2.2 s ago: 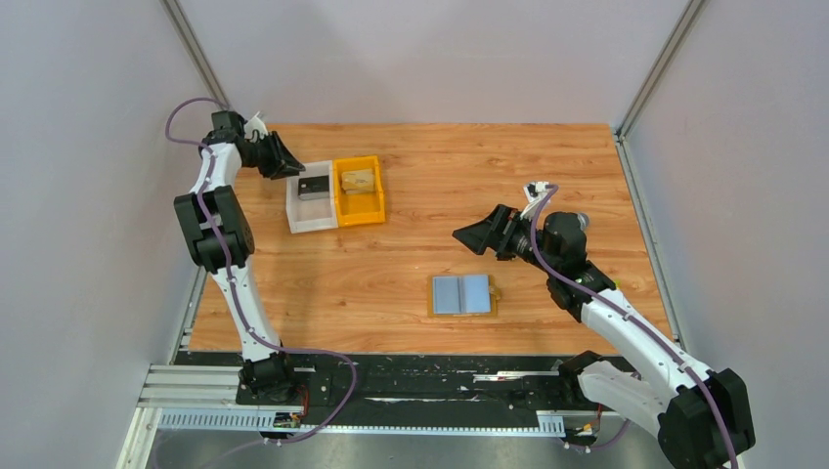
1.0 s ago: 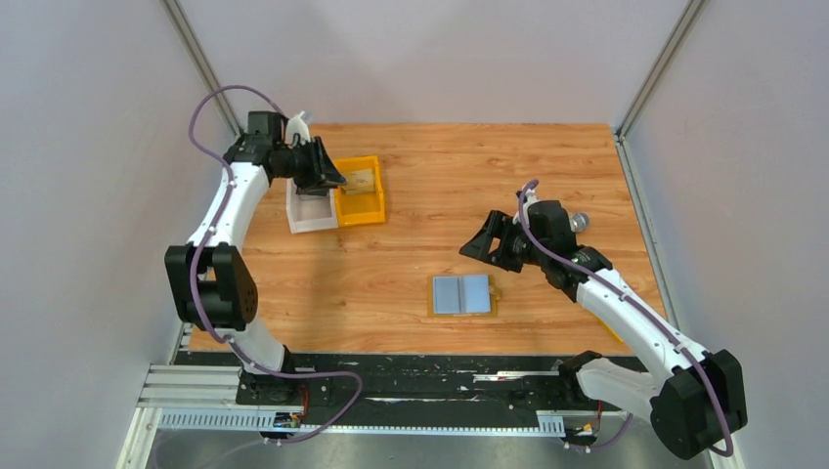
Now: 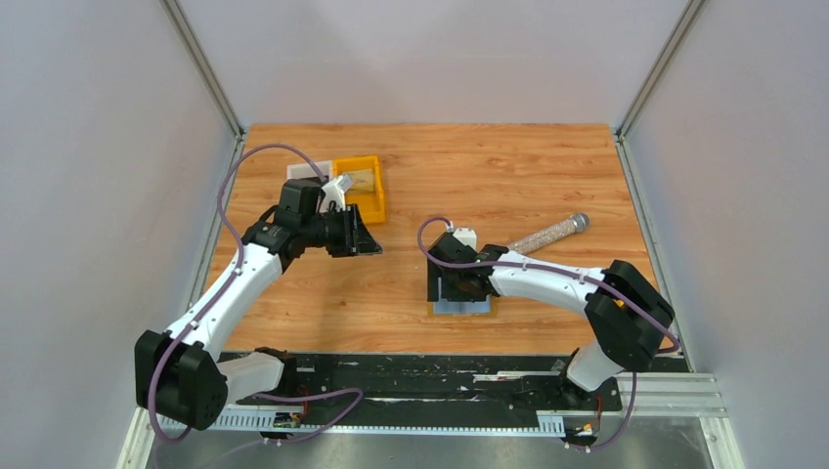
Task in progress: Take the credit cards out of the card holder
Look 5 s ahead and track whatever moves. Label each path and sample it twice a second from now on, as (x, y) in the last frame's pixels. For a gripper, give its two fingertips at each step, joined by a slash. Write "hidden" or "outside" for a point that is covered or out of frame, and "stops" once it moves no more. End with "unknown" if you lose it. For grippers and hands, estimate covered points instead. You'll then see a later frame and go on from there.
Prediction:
robot's left gripper: (373, 250)/(381, 249) (372, 254)/(380, 253) (372, 254)/(380, 253) (372, 254)/(380, 253) (372, 254)/(380, 253) (374, 257)/(381, 256) (379, 261)/(385, 260) (410, 276)/(413, 276) (435, 287)/(436, 287) stops
robot's right gripper: (434, 296)/(465, 296) (438, 298)/(467, 298) (433, 289)/(461, 289) (434, 294)/(460, 294) (434, 294)/(458, 293) (436, 293)/(451, 293) (436, 291)/(448, 291) (438, 291)/(446, 291) (440, 291)/(448, 291) (445, 289)/(455, 290) (474, 289)/(484, 290)

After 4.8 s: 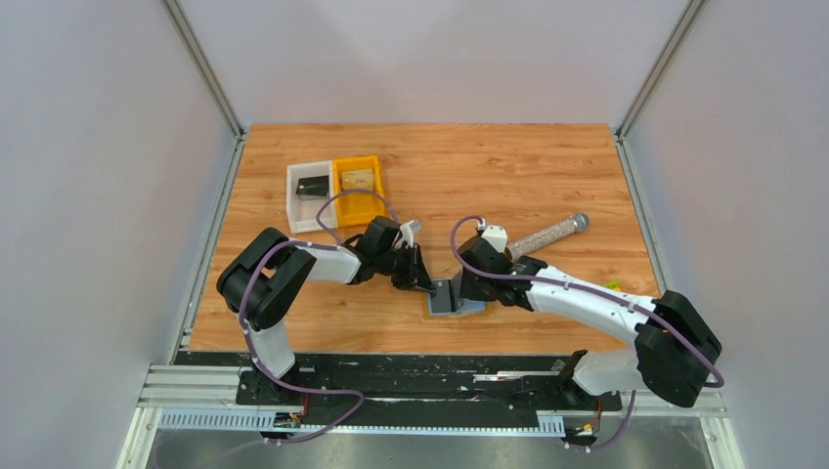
robot's left gripper: (435, 290)/(435, 290) (434, 290)/(435, 290) (437, 288)/(442, 287) (451, 287)/(457, 286) (453, 292)/(459, 290) stops

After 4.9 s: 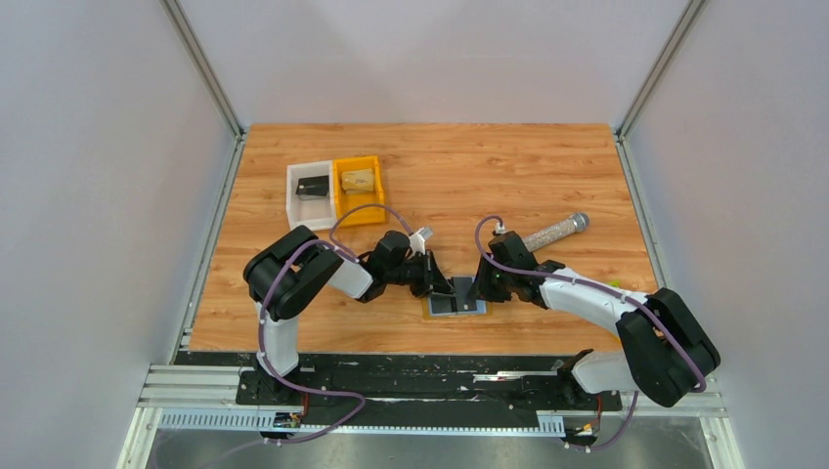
black credit card: (465, 294) (462, 293) (458, 292) (454, 291) (447, 288) (435, 282) (434, 292) (441, 306) (440, 306) (437, 279) (440, 251)
robot's left gripper: (456, 293)/(456, 293) (452, 291)/(452, 291) (450, 291)/(450, 291) (446, 288)/(446, 288) (436, 282)/(436, 282) (421, 277)/(421, 277) (426, 288)/(426, 288) (433, 300)/(433, 300) (432, 297)/(433, 297) (411, 254)/(415, 255) (410, 241)/(414, 240)
robot's right gripper: (470, 293)/(476, 295) (469, 293)/(475, 294) (469, 293)/(474, 294) (468, 292)/(474, 293) (469, 292)/(474, 293) (459, 284)/(468, 283) (443, 280)/(454, 272) (443, 291)/(448, 286) (442, 290)/(443, 289) (444, 261)/(445, 260) (456, 235)/(457, 235)

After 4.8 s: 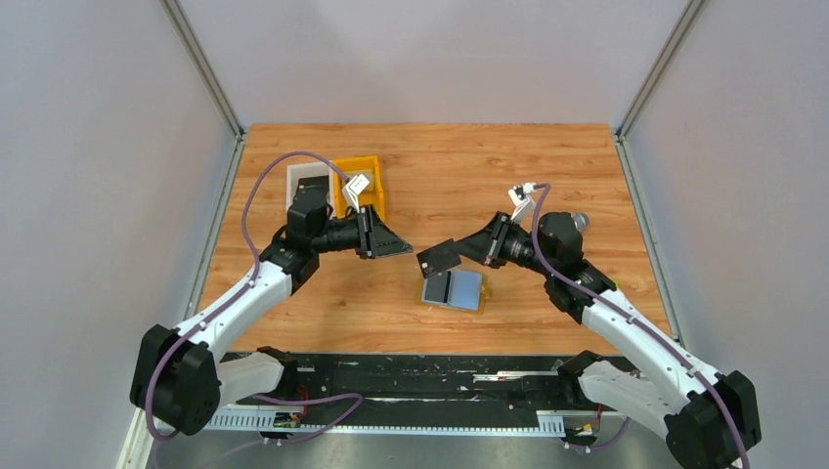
black credit card: (438, 258) (442, 243) (443, 239) (442, 241) (413, 219) (344, 187) (306, 177) (304, 179) (308, 180) (313, 183) (313, 185)
robot's left gripper: (408, 247)/(412, 247) (413, 237)/(416, 236) (423, 239)/(425, 238) (425, 236)/(425, 236) (403, 219)/(403, 219) (320, 177)/(320, 177) (291, 170)/(291, 170) (293, 172)/(293, 172) (297, 176)/(297, 176) stops
robot's right gripper: (451, 245)/(452, 245) (459, 231)/(459, 231) (460, 231)/(460, 232) (458, 231)/(459, 233) (459, 241)/(473, 248) (463, 246)/(482, 246) (461, 245)/(483, 243) (455, 242)/(479, 242) (450, 238)/(475, 239) stops

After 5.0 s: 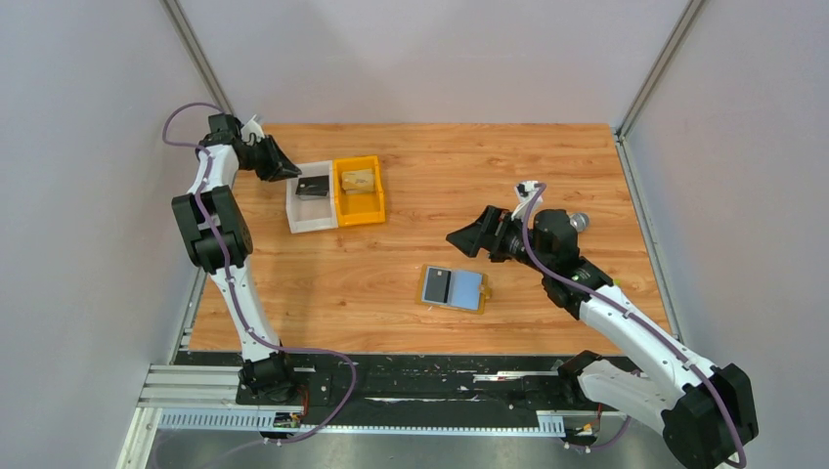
robot's left gripper: (297, 174)/(300, 172) (298, 172)/(301, 169) (325, 175)/(330, 172) (364, 233)/(369, 231) (402, 252)/(406, 252) (420, 272)/(423, 272) (428, 285)/(429, 285) (430, 291)/(431, 291) stops
robot's right gripper: (448, 236)/(473, 238) (451, 235)/(477, 239) (452, 256)/(479, 264) (456, 276)/(464, 279) (450, 276)/(455, 278) (447, 277)/(452, 279) (447, 280)/(452, 282) (448, 282)/(451, 283) (448, 280)/(450, 281) (451, 282)/(451, 283) (455, 283)/(456, 283)

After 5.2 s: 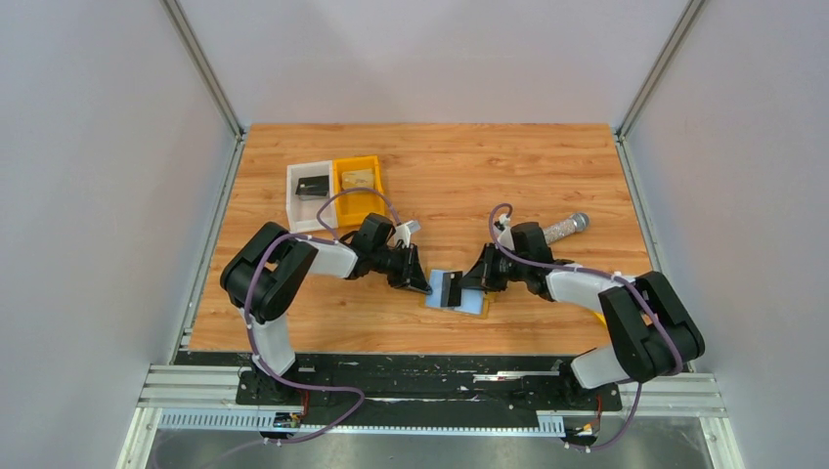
black credit card: (451, 289) (458, 290) (456, 288) (447, 304) (446, 306) (444, 305) (446, 306) (448, 300) (428, 262) (360, 205) (312, 170)
robot's left gripper: (430, 292)/(431, 292) (428, 294)/(430, 293) (427, 279)/(433, 279) (432, 276)/(437, 276) (435, 280)/(439, 280) (436, 284)/(438, 284) (439, 285)/(439, 285) (442, 279)/(442, 279) (418, 245)/(418, 245) (338, 193)/(338, 193) (288, 158)/(288, 158)
robot's right gripper: (459, 283)/(460, 283) (469, 284)/(470, 285) (463, 281)/(463, 281) (455, 296)/(455, 295) (452, 297)/(452, 297) (451, 295)/(451, 295) (451, 295)/(451, 295) (449, 285)/(457, 281) (455, 271)/(469, 266) stops

